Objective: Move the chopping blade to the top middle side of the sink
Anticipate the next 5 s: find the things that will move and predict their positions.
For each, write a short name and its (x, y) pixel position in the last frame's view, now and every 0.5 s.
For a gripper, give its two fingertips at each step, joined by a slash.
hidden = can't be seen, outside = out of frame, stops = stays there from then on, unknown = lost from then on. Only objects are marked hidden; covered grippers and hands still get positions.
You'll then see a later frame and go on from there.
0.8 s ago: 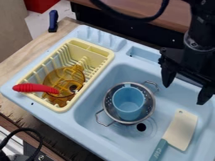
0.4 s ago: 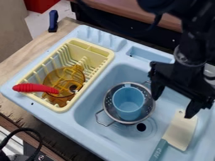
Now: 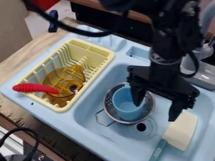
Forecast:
toy cleaver with teal handle: (175, 138) (175, 138) (175, 138) (175, 138) (175, 138) (175, 138) (175, 138) (175, 131) (175, 125) (164, 112) (153, 99)
black robot gripper: (137, 106)/(171, 121) (129, 123)/(165, 136) (125, 133)/(161, 144) (128, 145)/(164, 155) (132, 153)/(165, 160) (136, 153)/(166, 160) (140, 153)/(166, 160) (146, 149)/(165, 156) (152, 145)/(165, 151) (145, 132)/(158, 137) (137, 120)/(150, 122)

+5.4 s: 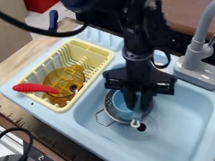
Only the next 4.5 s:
toy cleaver with teal handle: (144, 88) (147, 72) (150, 64) (151, 61) stops
black robot gripper: (131, 109)/(145, 111) (136, 94)/(150, 94) (144, 86)/(156, 85) (150, 82)/(161, 79) (149, 82)/(164, 77) (147, 82)/(166, 76) (145, 83)/(168, 75) (143, 80)/(169, 71) (137, 75)/(166, 67) (125, 80)/(158, 77)

